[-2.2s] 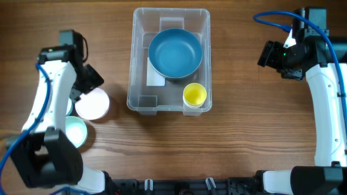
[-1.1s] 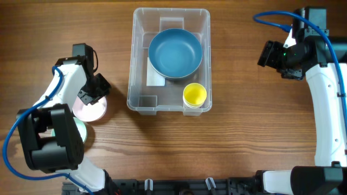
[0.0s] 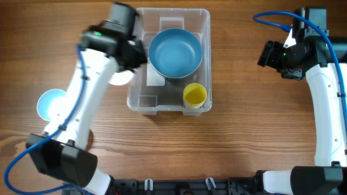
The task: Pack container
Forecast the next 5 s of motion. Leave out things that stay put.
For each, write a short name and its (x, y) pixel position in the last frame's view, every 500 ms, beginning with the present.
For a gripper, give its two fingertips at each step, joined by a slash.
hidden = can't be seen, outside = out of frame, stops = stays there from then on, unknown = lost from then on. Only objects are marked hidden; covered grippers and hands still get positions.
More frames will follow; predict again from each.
small pink bowl: (119, 70) (146, 82) (152, 88) (154, 90) (153, 90) (153, 90) (153, 90) hidden hidden hidden hidden
small light blue bowl: (54, 105) (54, 105) (54, 105) (55, 105) (55, 106) (58, 105) (77, 75) (112, 79) (149, 89) (154, 90) (154, 89)
small mint green bowl: hidden (67, 136) (67, 137) (67, 137) (68, 136) (68, 136) (72, 141) (72, 143) stops
robot's left gripper: (137, 62)/(137, 62) (165, 91)/(165, 91) (163, 97)/(167, 97) (66, 70)/(83, 59) (53, 101)/(66, 88) (70, 99)/(70, 99) (83, 66)/(83, 66) (159, 76)/(159, 76) (159, 86)/(168, 85) (68, 98)/(86, 74) (66, 137)/(75, 112)

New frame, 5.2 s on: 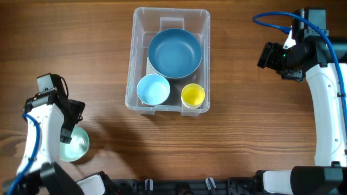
small mint green bowl: (72, 145) (71, 140) (88, 129) (116, 113) (143, 96) (154, 90) stops
robot's left gripper: (67, 138)/(77, 114) (79, 133)/(85, 123) (79, 106)/(80, 106) (149, 63)/(149, 63) (162, 80)/(165, 81) (148, 89)/(150, 89) (115, 63)/(116, 63) (106, 68)/(106, 68) (106, 68)/(106, 68) (86, 56)/(112, 45) (75, 62)/(107, 53)
robot's right gripper: (261, 61)/(284, 70) (261, 61)/(284, 70) (261, 61)/(284, 70) (261, 61)/(284, 70) (261, 61)/(284, 70) (268, 64)/(275, 66) (245, 56)/(245, 56) (213, 51)/(214, 51) (206, 49)/(208, 49) (220, 29)/(248, 29) (241, 41)/(274, 45)

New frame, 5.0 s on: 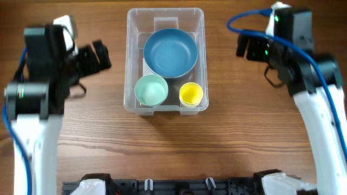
robot's left gripper: (75, 62)/(107, 53) (76, 119)/(107, 112) (77, 123)/(108, 115) (77, 123)/(108, 115) (77, 124)/(108, 115) (77, 124)/(108, 115) (77, 124)/(108, 115) (77, 123)/(108, 115) (79, 123)/(108, 115) (79, 103)/(107, 98) (87, 105)/(114, 102)
robot's right gripper: (241, 41)/(274, 45) (254, 99)/(287, 102) (254, 104)/(286, 107) (256, 113)/(288, 116) (240, 110)/(270, 103) (231, 106)/(261, 96) (228, 107)/(257, 98) stops

